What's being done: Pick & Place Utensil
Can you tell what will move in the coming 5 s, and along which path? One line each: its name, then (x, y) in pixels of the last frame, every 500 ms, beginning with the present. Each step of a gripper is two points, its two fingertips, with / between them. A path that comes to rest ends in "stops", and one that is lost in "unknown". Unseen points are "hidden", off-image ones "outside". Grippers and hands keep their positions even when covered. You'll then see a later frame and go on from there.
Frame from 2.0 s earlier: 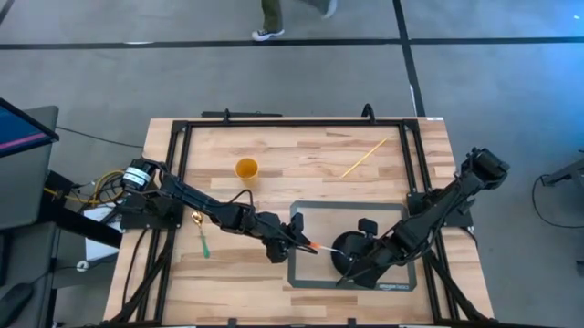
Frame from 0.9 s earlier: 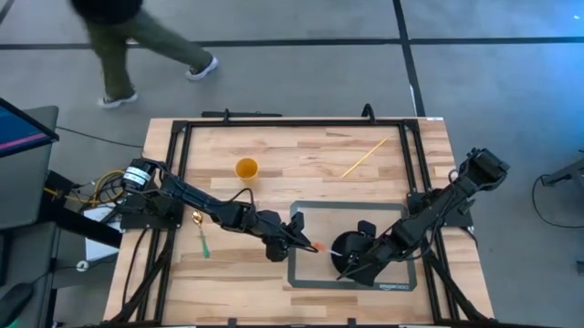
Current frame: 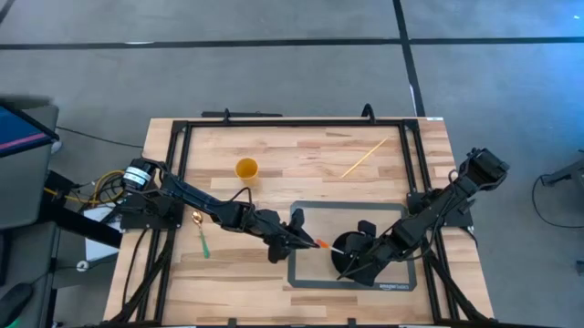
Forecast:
robot's left gripper: (313, 243)/(310, 247) (313, 242)/(310, 248) (313, 243)/(310, 248) (308, 226)/(307, 234) (280, 204)/(281, 211) (261, 199)/(264, 205) (241, 206)/(244, 209) (220, 222)/(223, 224) (203, 228)/(208, 229) (200, 232)/(205, 233) (198, 227)/(202, 228)
robot's right gripper: (348, 257)/(348, 257) (346, 258)/(346, 258) (344, 257)/(344, 257) (336, 244)/(336, 244) (331, 216)/(331, 216) (322, 203)/(322, 203) (319, 193)/(319, 193) stops

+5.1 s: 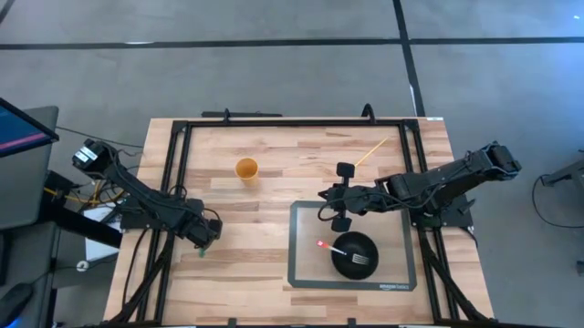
gold spoon with green handle: (203, 233) (211, 226) (240, 220) (265, 221) (287, 224) (309, 228) (316, 232) (320, 241) stops
robot's left gripper: (198, 226)/(202, 227) (206, 219)/(207, 219) (238, 220)/(239, 220) (269, 221)/(269, 221) (301, 227)/(301, 228) (311, 227)/(311, 228) (320, 234)/(320, 235) (318, 246)/(318, 246) (318, 249)/(318, 250) (320, 242)/(320, 244) (325, 237)/(323, 242)
robot's right gripper: (319, 194)/(319, 194) (319, 194)/(319, 194) (318, 194)/(318, 194) (318, 194)/(318, 194) (321, 206)/(321, 206) (335, 235)/(335, 234) (336, 244)/(334, 236) (336, 244)/(331, 234) (333, 244)/(330, 240) (334, 245)/(333, 245) (334, 248)/(334, 248)

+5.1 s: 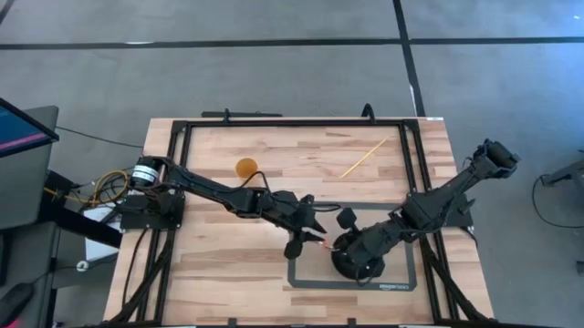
gold spoon with green handle: (325, 242) (333, 237) (337, 240) (339, 244) (339, 246) (336, 249) (333, 251) (332, 255) (331, 248) (333, 237) (338, 240)
robot's left gripper: (326, 234)/(324, 240) (327, 224)/(326, 231) (326, 231)/(324, 238) (324, 230)/(323, 237) (322, 240)/(322, 241) (321, 242)/(321, 242) (313, 242)/(313, 242) (309, 242)/(309, 242) (313, 245)/(313, 245) (322, 231)/(322, 231) (329, 238)/(329, 238)
robot's right gripper: (336, 250)/(336, 250) (352, 249)/(352, 249) (359, 255)/(359, 255) (360, 256)/(360, 256) (360, 257)/(360, 256) (359, 256)/(359, 254) (355, 254)/(355, 246) (350, 246)/(349, 231) (353, 230)/(353, 217) (351, 222)/(351, 212) (350, 222)/(351, 212)

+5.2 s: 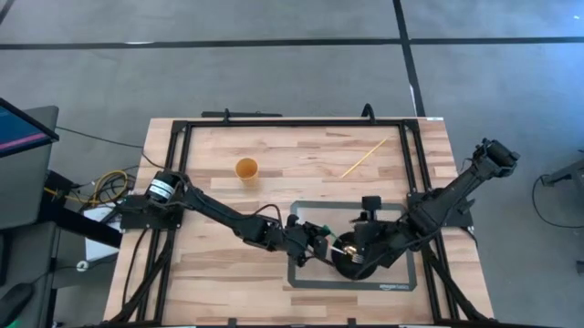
gold spoon with green handle: (340, 241) (340, 242) (341, 242) (341, 244) (340, 245) (342, 247) (346, 251) stops
robot's left gripper: (330, 233)/(330, 233) (330, 234)/(330, 234) (331, 226)/(331, 226) (331, 236)/(330, 235) (331, 236)/(330, 235) (331, 236)/(331, 235) (332, 237)/(330, 236) (340, 237)/(336, 234) (343, 226)/(337, 225) (336, 205)/(335, 211) (302, 181)/(303, 190)
robot's right gripper: (350, 232)/(350, 222) (360, 260)/(360, 260) (362, 266)/(362, 266) (364, 271)/(364, 271) (366, 276)/(366, 276) (366, 276)/(366, 276) (365, 276)/(365, 276) (365, 276)/(365, 276) (363, 276)/(363, 276) (358, 269)/(358, 269) (355, 268)/(355, 262)

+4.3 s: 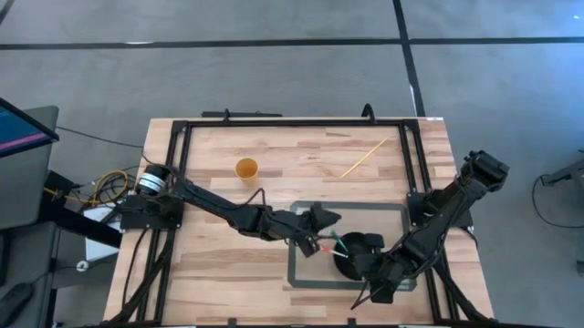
orange plastic cup: (247, 172) (247, 172) (247, 172) (247, 172) (247, 172) (247, 172) (247, 172) (251, 174) (256, 175) (263, 179) (276, 191)
robot's left gripper: (341, 218)/(338, 221) (316, 186)/(317, 195) (288, 179)/(290, 187) (274, 170)/(278, 177) (268, 174)/(271, 179) (261, 168)/(265, 172) (253, 170)/(258, 174) (250, 173)/(254, 177) (256, 173)/(257, 174) (266, 179)/(267, 179) (277, 197)/(277, 198)
robot's right gripper: (361, 273)/(361, 273) (356, 271)/(356, 268) (356, 257)/(356, 249) (344, 232)/(345, 223) (338, 211)/(340, 203) (332, 205)/(334, 197) (321, 205)/(322, 198) stops

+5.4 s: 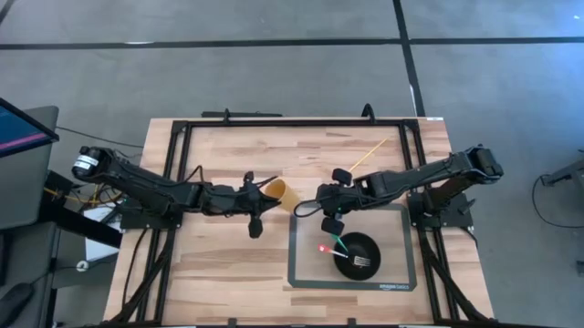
orange plastic cup: (283, 195) (297, 202) (308, 207) (308, 208) (307, 210) (307, 210) (310, 212) stops
robot's left gripper: (281, 202)/(281, 202) (301, 211)/(301, 211) (309, 213)/(309, 213) (307, 215)/(307, 215) (307, 219)/(307, 220) (306, 218)/(305, 221) (312, 214)/(311, 221) (313, 213)/(312, 221) stops
robot's right gripper: (319, 206)/(321, 199) (336, 208)/(338, 201) (348, 206)/(350, 198) (360, 201)/(361, 193) (359, 200)/(361, 192) (357, 201)/(358, 194) (356, 201)/(358, 193) (354, 196)/(356, 189) (347, 183)/(350, 176) (348, 182)/(350, 176) (350, 174)/(352, 167)

